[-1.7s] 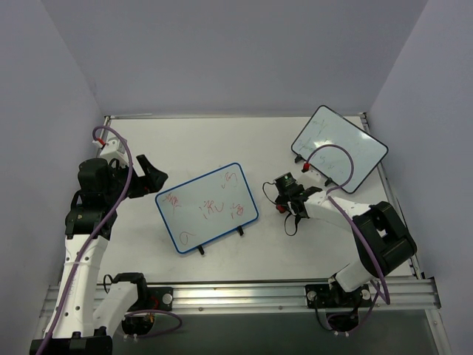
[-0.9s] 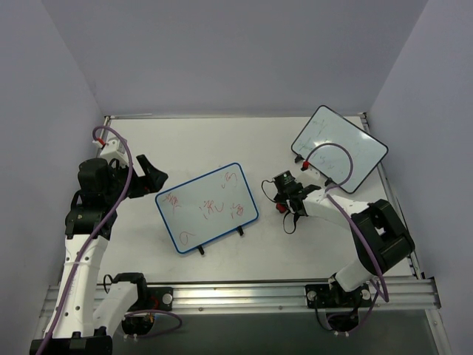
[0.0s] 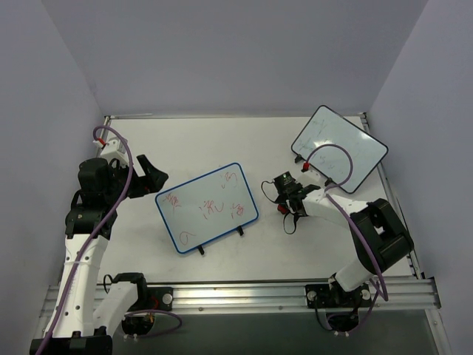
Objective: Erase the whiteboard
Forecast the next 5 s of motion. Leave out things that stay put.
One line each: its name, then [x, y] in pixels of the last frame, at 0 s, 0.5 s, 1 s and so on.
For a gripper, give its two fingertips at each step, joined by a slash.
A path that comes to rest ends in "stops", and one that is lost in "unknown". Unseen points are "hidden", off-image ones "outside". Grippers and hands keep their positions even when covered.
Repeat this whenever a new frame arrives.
red bone-shaped eraser: [286, 205] [286, 205] [287, 205] [272, 193] [209, 191] hidden hidden hidden hidden hidden hidden
left gripper: [141, 155]/[167, 177] [141, 155]/[168, 176] [132, 151]/[158, 173] [126, 157]/[144, 173] [139, 180]/[150, 188] [150, 185]/[159, 189] [154, 184]/[161, 188] stops
right gripper: [279, 201]/[291, 208] [279, 201]/[291, 208] [280, 201]/[292, 208] [267, 190]/[278, 197] [204, 185]/[213, 195] [177, 194]/[188, 203] [168, 197]/[179, 206] [163, 199]/[174, 208] [164, 198]/[175, 207] [169, 194]/[181, 202] [164, 194]/[175, 203]

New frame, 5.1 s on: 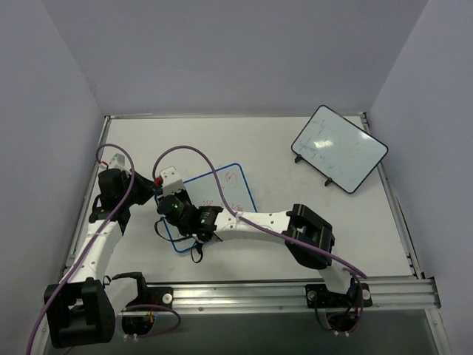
right gripper: [163, 195]/[174, 203] [156, 203]/[167, 212] [170, 189]/[181, 197] [169, 191]/[180, 199] [159, 202]/[170, 211] [175, 185]/[186, 194] [170, 190]/[181, 199] [169, 198]/[180, 207] [200, 192]/[211, 201] [196, 202]/[207, 210] [192, 210]/[203, 219]

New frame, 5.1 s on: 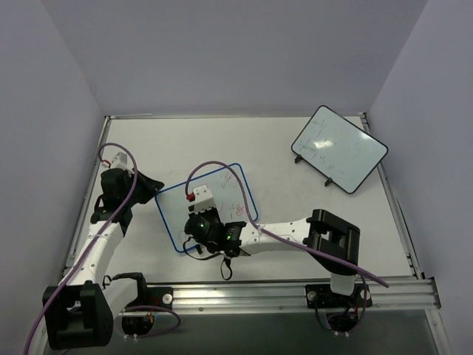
right gripper: [191, 212]/[202, 220] [210, 199]/[221, 208] [198, 209]/[209, 218] [211, 206]/[222, 215] [220, 202]/[231, 211] [215, 210]/[227, 219] [228, 206]/[239, 215] [230, 205]/[241, 214] [230, 203]/[241, 212] [234, 201]/[245, 210] [226, 204]/[237, 213]

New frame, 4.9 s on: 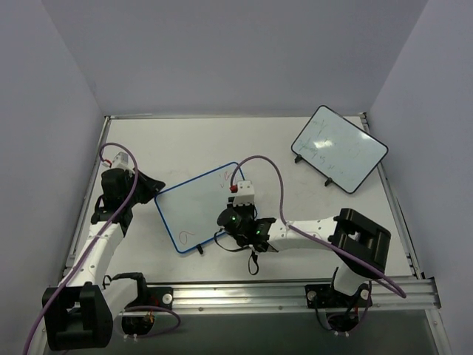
red bone-shaped eraser: hidden hidden hidden hidden hidden [253, 198] hidden [231, 180] [227, 183] [221, 183] [223, 180]
right gripper: [231, 202]/[242, 211] [213, 209]/[224, 218] [242, 199]/[252, 209] [245, 199]/[255, 209] [240, 199]/[251, 209] [250, 192]/[259, 203] [243, 177]/[252, 187] [228, 173]/[236, 186] [226, 176]/[231, 189] [220, 175]/[226, 189] [222, 172]/[228, 186]

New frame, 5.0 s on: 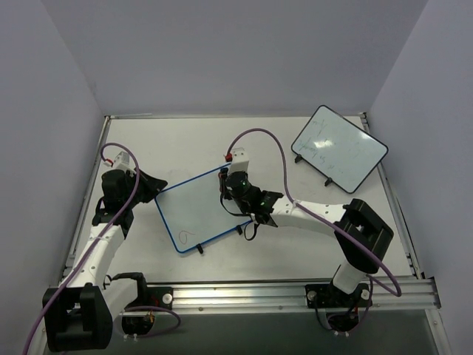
right gripper: [222, 172]/[228, 186] [236, 166]/[245, 178] [214, 169]/[223, 180] [215, 174]/[225, 185] [238, 169]/[248, 180] [235, 179]/[244, 189] [241, 177]/[250, 187] [236, 165]/[246, 176] [206, 174]/[215, 184] [219, 169]/[228, 180] [230, 170]/[239, 180]

